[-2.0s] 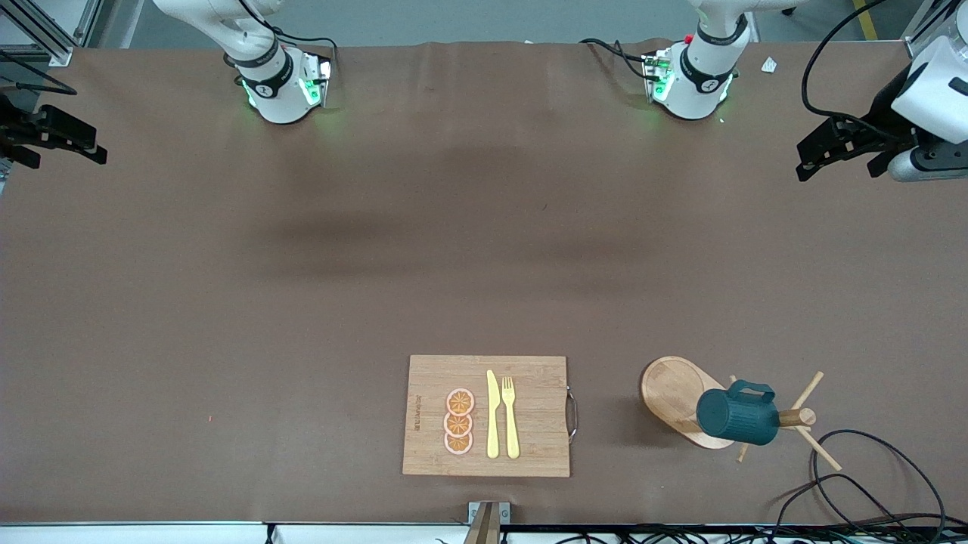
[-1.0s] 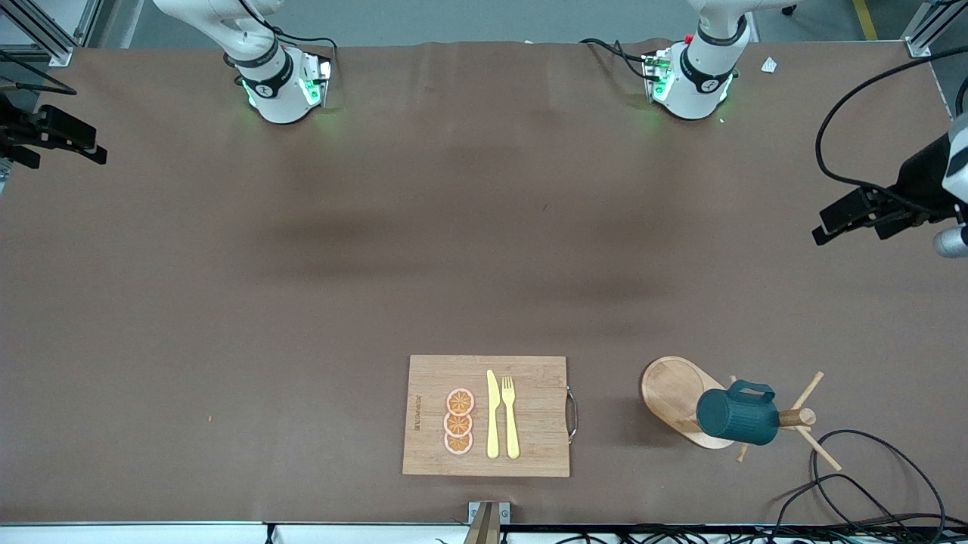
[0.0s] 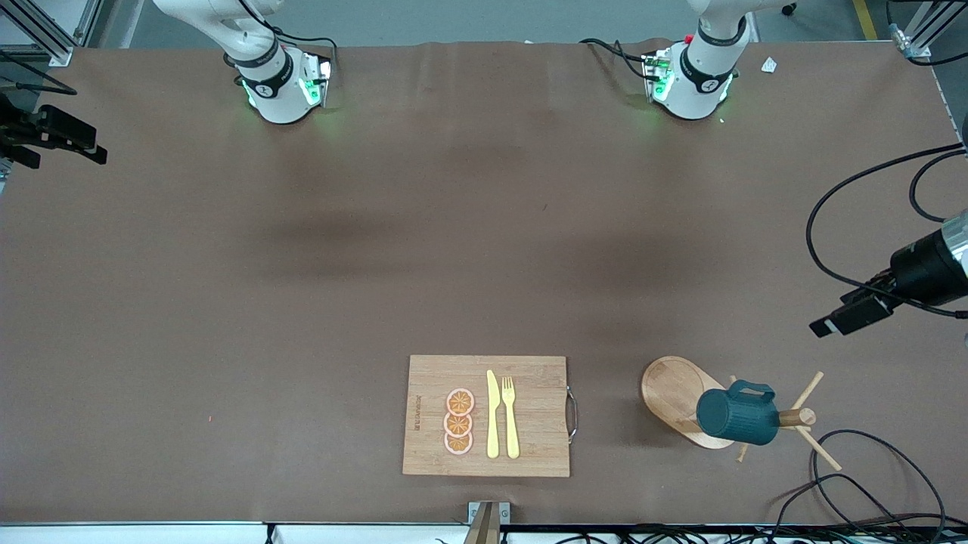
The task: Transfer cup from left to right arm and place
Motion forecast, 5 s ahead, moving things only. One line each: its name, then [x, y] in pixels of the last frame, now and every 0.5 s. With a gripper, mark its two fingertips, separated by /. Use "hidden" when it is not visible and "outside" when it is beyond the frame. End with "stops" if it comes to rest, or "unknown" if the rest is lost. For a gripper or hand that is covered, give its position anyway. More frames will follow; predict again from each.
robot's left gripper: [815, 331]/[843, 305] [797, 376]/[805, 333] [782, 405]/[771, 354] [781, 421]/[761, 369] [769, 434]/[746, 383] [761, 433]/[740, 383] [757, 436]/[736, 387] [752, 439]/[731, 390] [745, 442]/[725, 394] stops

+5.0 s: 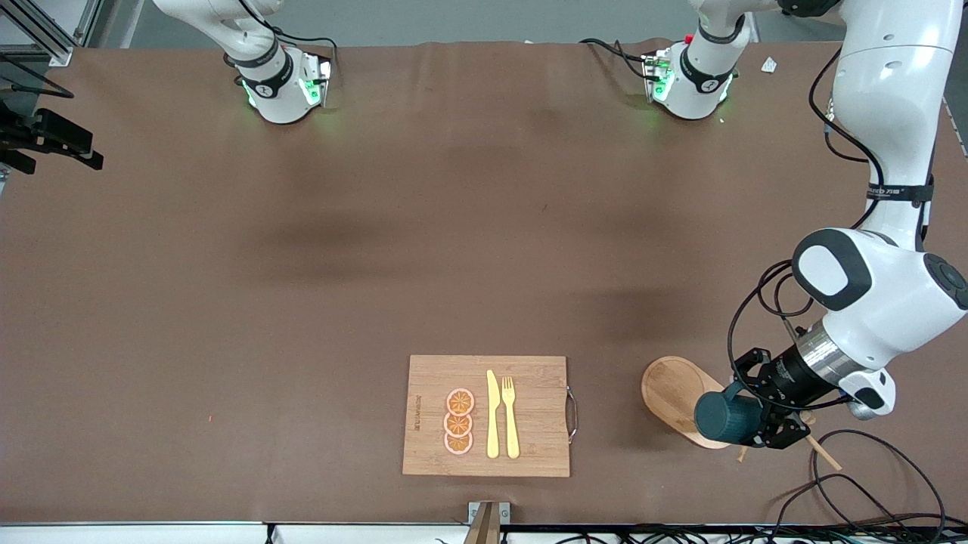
dark teal mug: [735, 416] [728, 410] [713, 394] [664, 372] [603, 347] [536, 322] [487, 298] [466, 271] [456, 269] [444, 270] [443, 278]
robot's left gripper: [743, 443]/[725, 399] [738, 437]/[721, 392] [726, 421]/[712, 375] [671, 398]/[669, 355] [596, 370]/[609, 332] [516, 331]/[544, 305] [465, 300]/[499, 282] [446, 276]/[482, 265] [442, 275]/[477, 268] [423, 271]/[458, 271] [428, 284]/[463, 283]
robot's right gripper: [36, 168]/[99, 164] [35, 168]/[98, 164] [30, 167]/[94, 163] [36, 174]/[99, 170] [74, 215]/[130, 213] [75, 245]/[128, 246] [98, 264]/[150, 266] [125, 272]/[175, 276] [145, 275]/[192, 281] [168, 272]/[213, 278] [189, 273]/[234, 278]

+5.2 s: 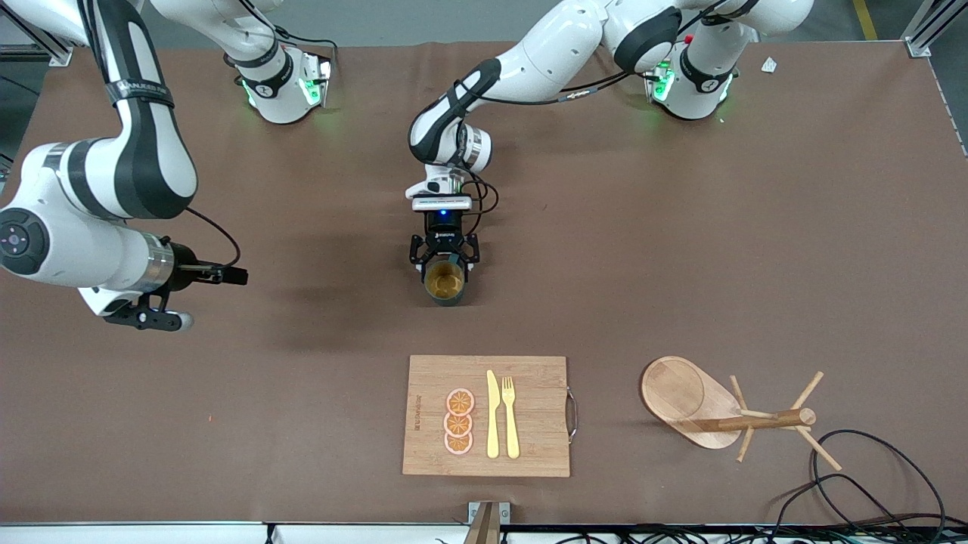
dark teal mug: [443, 281] [443, 281] [443, 281] [443, 281] [443, 281] [429, 278] [416, 275] [356, 278] [273, 284] [198, 290] [214, 292]
robot's left gripper: [425, 282]/[463, 281] [422, 256]/[460, 254] [427, 231]/[464, 224] [445, 204]/[482, 194] [491, 161]/[526, 143] [518, 146]/[555, 123] [565, 171]/[602, 140] [616, 203]/[657, 165] [699, 230]/[752, 193] [768, 235]/[836, 217] [812, 234]/[879, 222]
robot's right gripper: [198, 273]/[243, 278] [241, 273]/[286, 273] [294, 274]/[338, 271] [360, 267]/[401, 267] [399, 269]/[438, 272] [412, 276]/[431, 278] [410, 278]/[412, 278] [318, 296]/[320, 294] [219, 306]/[220, 304] [179, 307]/[180, 305] [199, 307]/[199, 305]

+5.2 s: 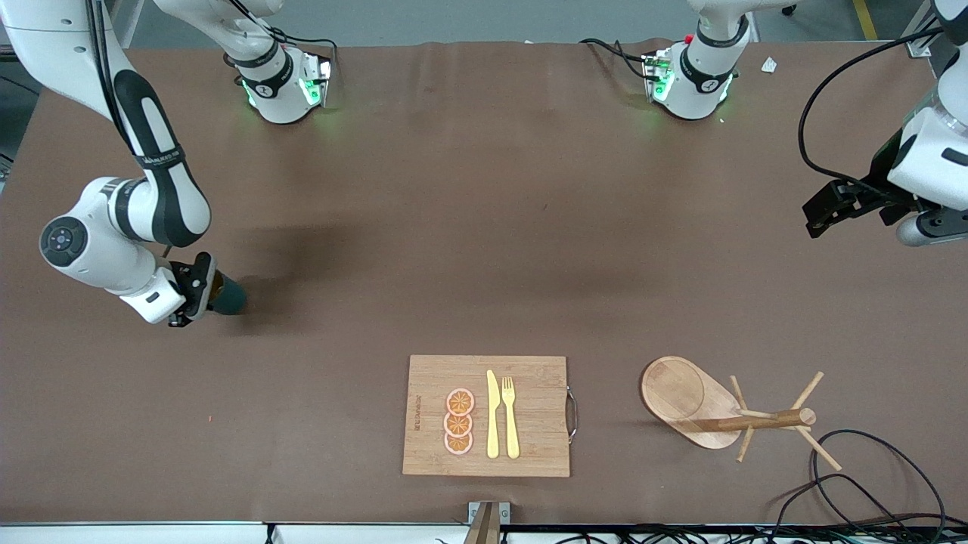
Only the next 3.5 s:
robot's left gripper: [812, 233]/[879, 221] [863, 201]/[934, 194] [875, 193]/[946, 186] [871, 187]/[941, 180] [866, 187]/[936, 181] [853, 187]/[922, 183] [831, 185]/[900, 183] [825, 184]/[894, 183]
robot's right gripper: [205, 308]/[206, 306] [199, 319]/[207, 291] [80, 285]/[116, 240] [41, 274]/[87, 230] [6, 266]/[57, 223] [20, 242]/[77, 216] [29, 205]/[92, 196] [31, 177]/[95, 169]

